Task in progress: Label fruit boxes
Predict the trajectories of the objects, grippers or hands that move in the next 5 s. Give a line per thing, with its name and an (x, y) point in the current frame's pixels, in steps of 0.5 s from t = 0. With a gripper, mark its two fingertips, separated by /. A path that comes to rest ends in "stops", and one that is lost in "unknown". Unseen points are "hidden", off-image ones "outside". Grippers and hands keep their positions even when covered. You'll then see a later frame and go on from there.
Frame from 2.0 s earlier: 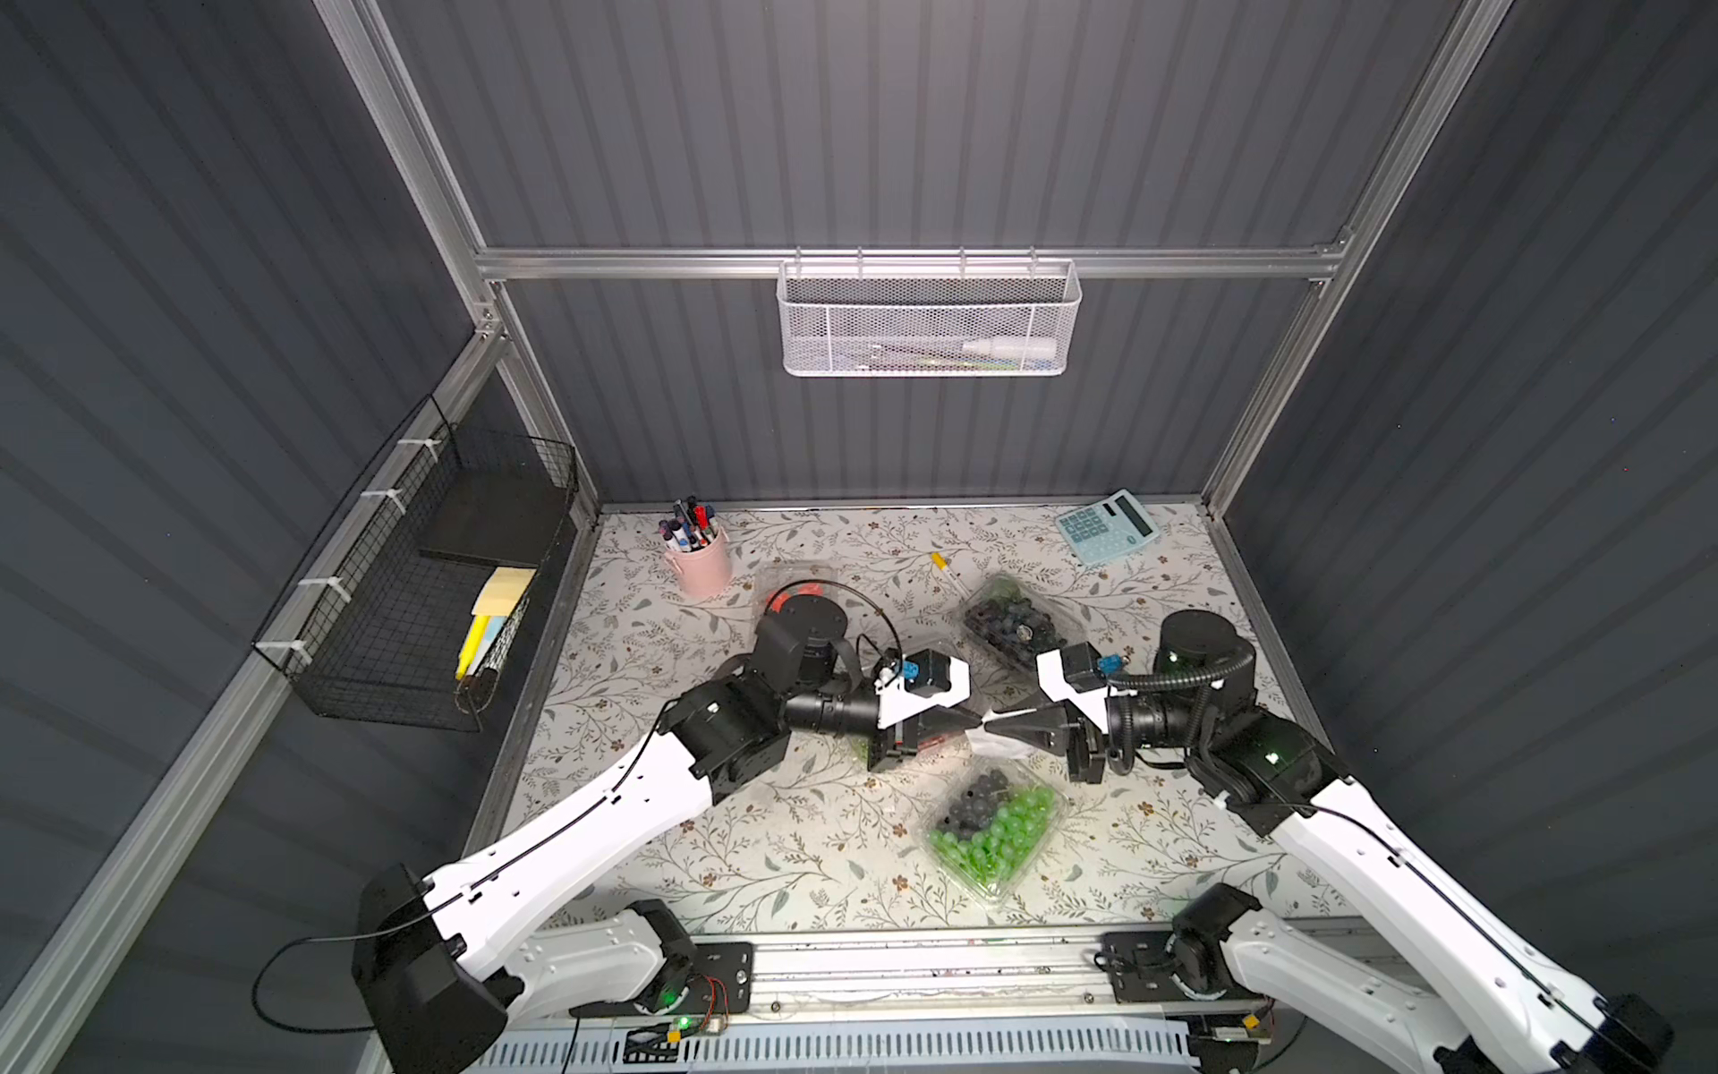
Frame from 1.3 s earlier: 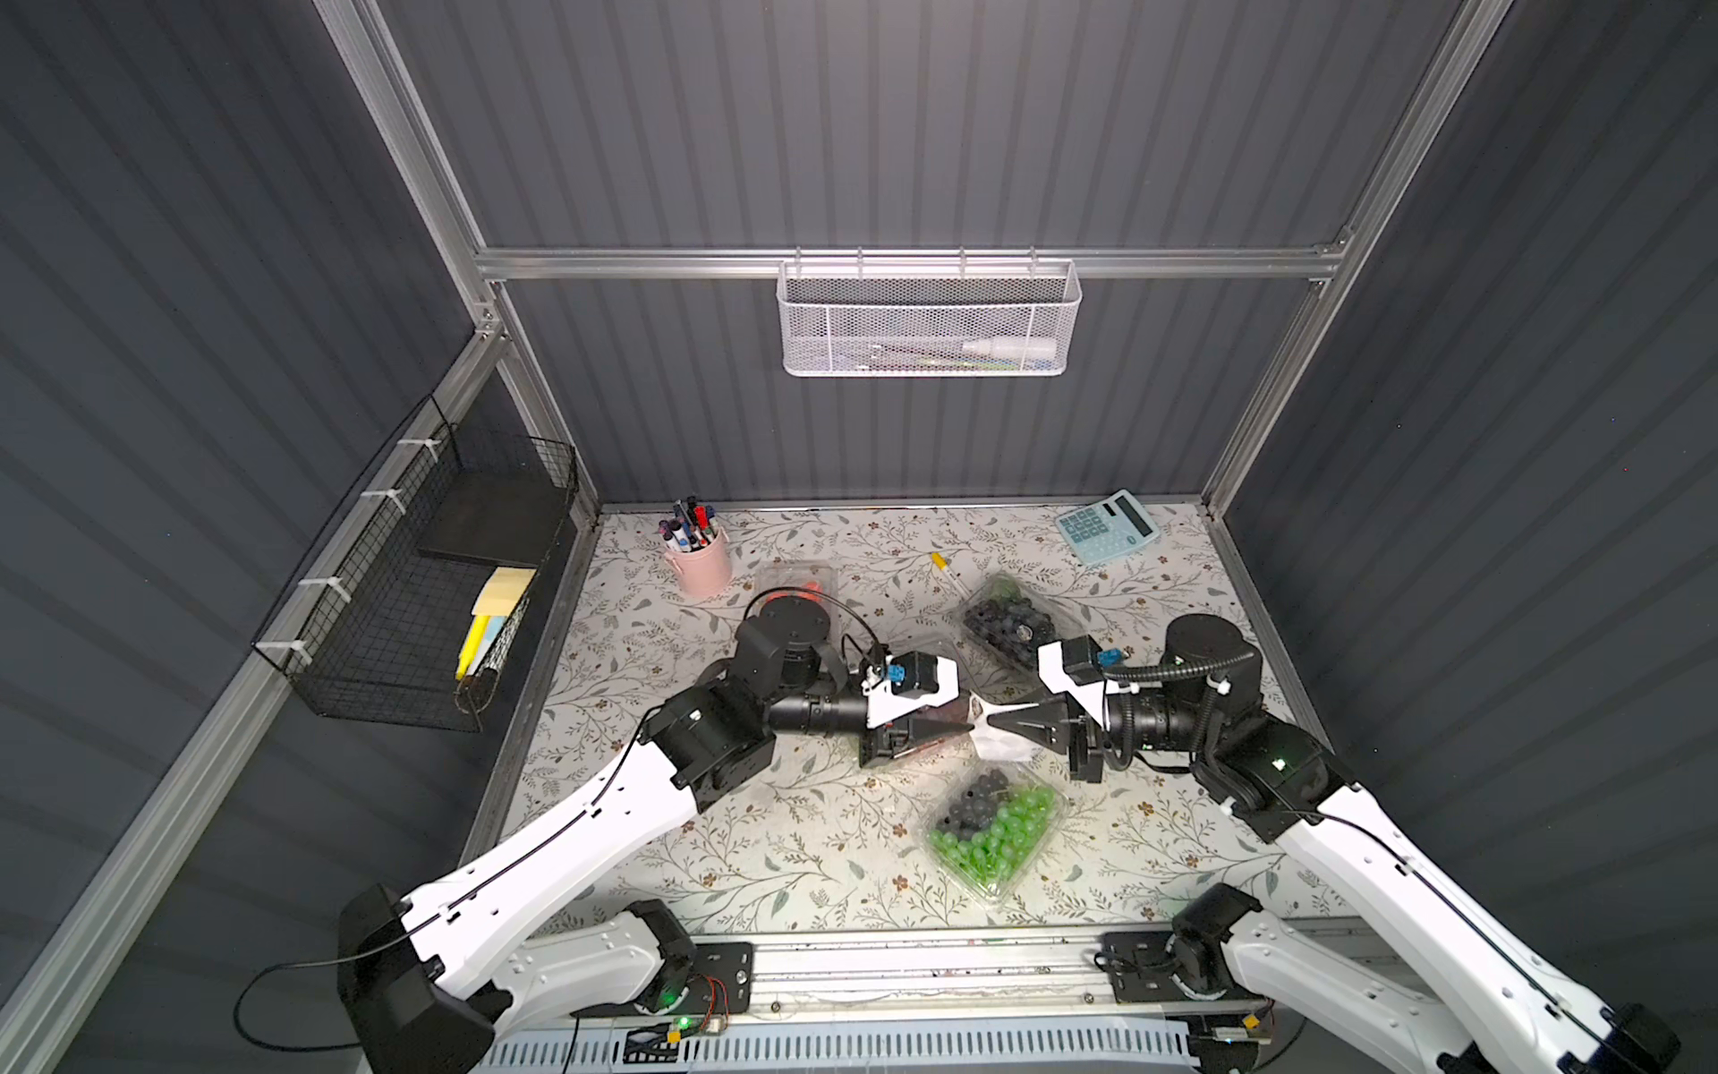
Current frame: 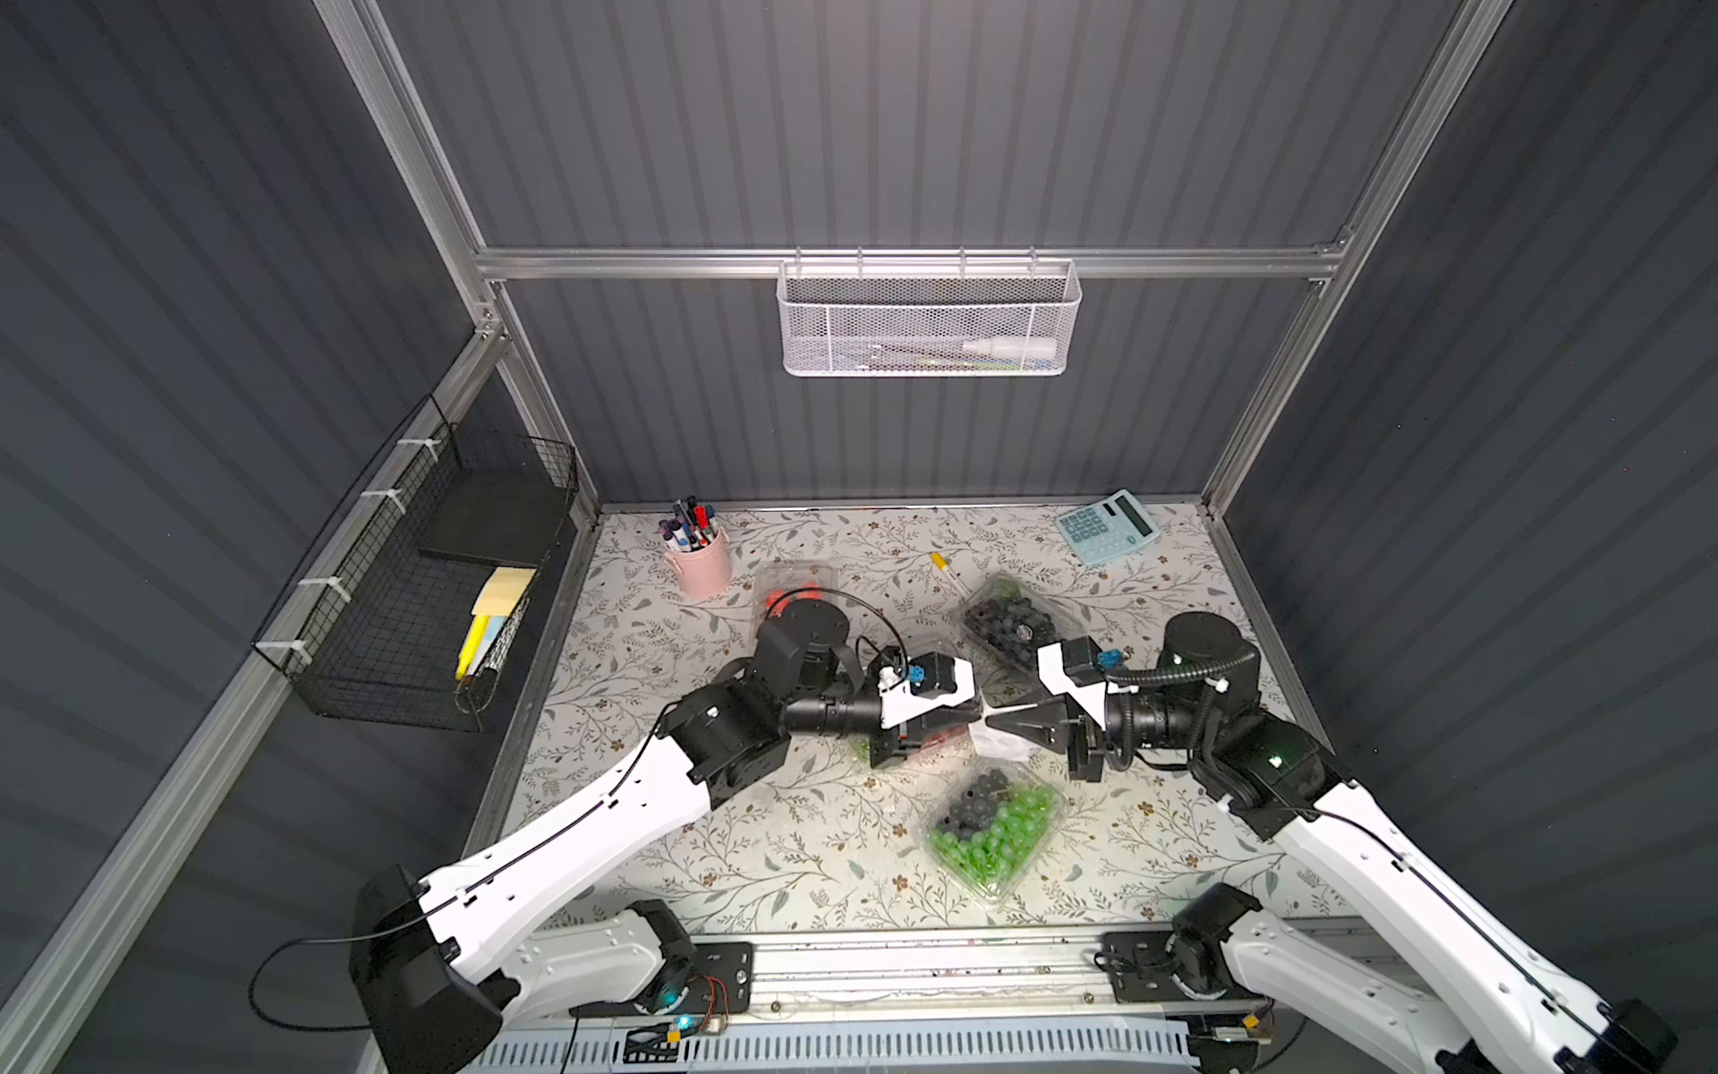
white sticker sheet: (999, 728) (1003, 729) (1012, 725) (1090, 725) (1102, 734) (1096, 744) stops
robot's left gripper: (976, 706)/(977, 715) (976, 710)/(976, 710) (958, 686)/(958, 686) (986, 752)/(986, 752) (993, 809)/(993, 809) (981, 824)/(977, 840) (996, 809)/(994, 825) (1000, 815)/(999, 819) (977, 776)/(978, 809) (744, 618)/(814, 638) (663, 687)/(728, 684)
robot's right gripper: (987, 718)/(987, 718) (988, 720)/(988, 720) (1001, 708)/(1001, 708) (1091, 672)/(1091, 672) (1111, 702)/(1111, 702) (1104, 704)/(1118, 720) (1125, 687)/(1146, 707) (1126, 690)/(1148, 709) (1118, 673)/(1160, 710) (1132, 663)/(1185, 687) (1081, 646)/(1137, 645)

